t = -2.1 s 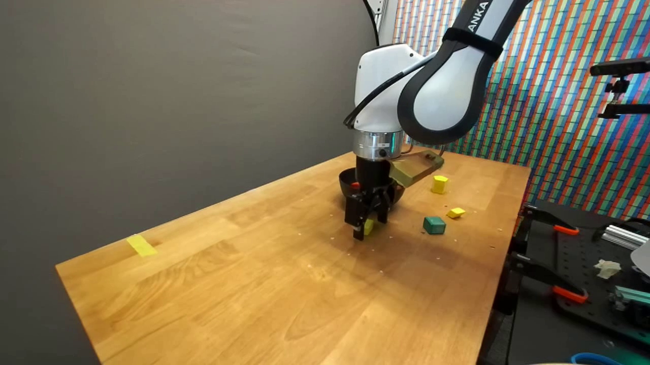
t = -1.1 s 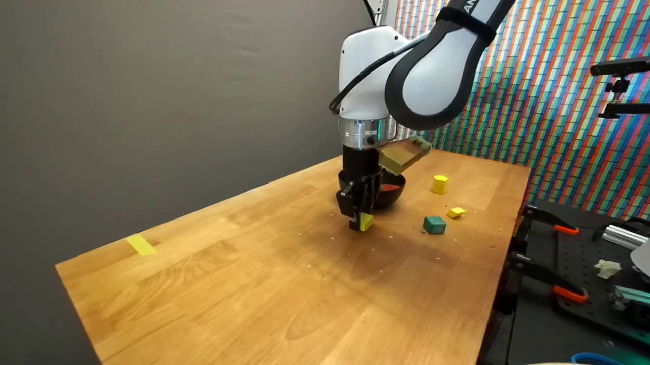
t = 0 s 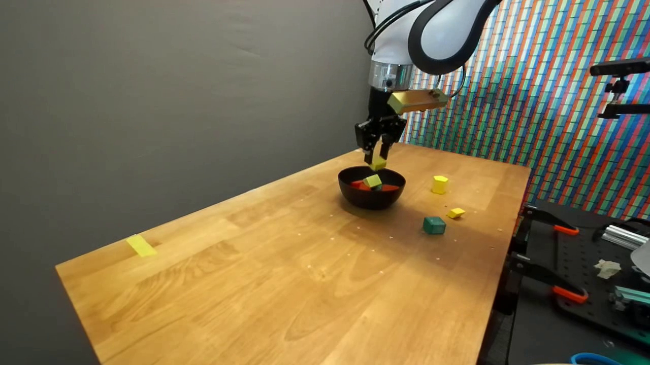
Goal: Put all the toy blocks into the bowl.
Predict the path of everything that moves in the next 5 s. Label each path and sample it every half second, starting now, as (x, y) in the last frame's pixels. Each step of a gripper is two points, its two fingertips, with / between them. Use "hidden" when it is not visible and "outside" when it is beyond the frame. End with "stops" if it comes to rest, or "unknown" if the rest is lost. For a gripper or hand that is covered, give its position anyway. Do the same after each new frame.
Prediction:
yellow cube block: (378, 163) (378, 184) stops
teal green block: (434, 225) (434, 225) (434, 225) (434, 225) (434, 225) (426, 211) (417, 197) (399, 160) (376, 172) (366, 191) (366, 191)
gripper: (382, 158)/(368, 162) (394, 156)/(366, 163) (435, 165)/(401, 170) (456, 198)/(422, 200) (453, 217)/(426, 222) (434, 226)/(422, 229) (419, 199)/(409, 202) (399, 160)/(389, 162) (376, 172)/(364, 174) (394, 154)/(368, 161) (430, 140)/(403, 148)

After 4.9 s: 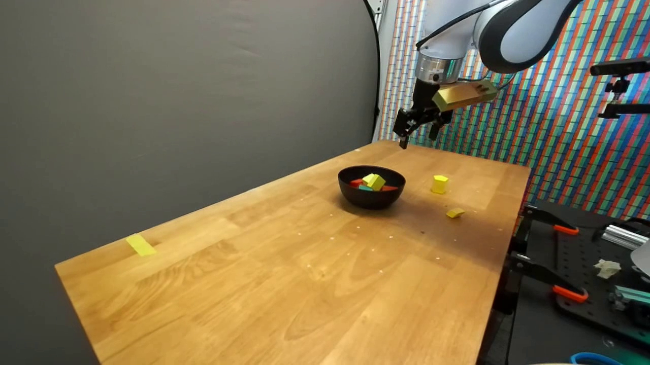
yellow pentagonal prism block: (440, 185) (440, 185) (440, 185) (440, 185) (439, 184) (427, 174) (391, 137) (385, 185) (380, 228) stops
gripper: (429, 139)/(403, 148) (441, 157)/(421, 169) (448, 160)/(431, 174) (455, 161)/(435, 172) (453, 183)/(435, 189) (437, 178)/(427, 181) (396, 140)/(388, 143) (372, 168)/(362, 171) (378, 154)/(358, 159) (399, 166)/(376, 172) (417, 192)/(391, 198)

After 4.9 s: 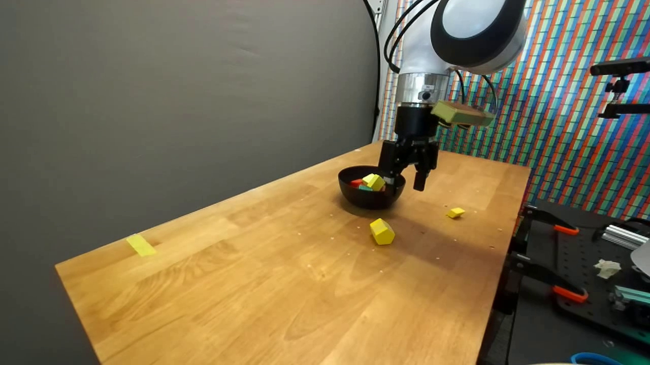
yellow pentagonal prism block: (382, 232) (382, 232) (382, 232) (380, 232) (376, 204) (369, 164) (357, 173) (351, 186) stops
gripper: (417, 191)/(391, 197) (409, 199)/(384, 206) (396, 219)/(368, 226) (386, 232)/(368, 235) (380, 200)/(365, 200) (372, 147)/(358, 144) (381, 158)/(359, 157) (427, 151)/(402, 153) (457, 175)/(435, 177) (469, 196)/(448, 201) (471, 214)/(457, 220)

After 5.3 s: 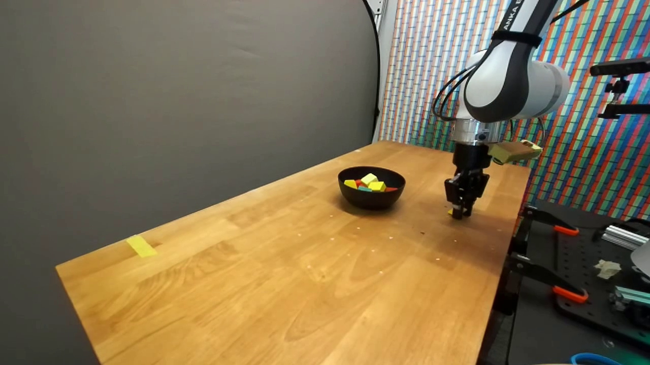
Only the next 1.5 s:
small flat yellow block: (456, 213) (426, 185) (385, 152) (362, 173)
gripper: (465, 215)/(457, 218) (434, 190)/(427, 193) (390, 152)/(383, 155) (397, 151)/(382, 159)

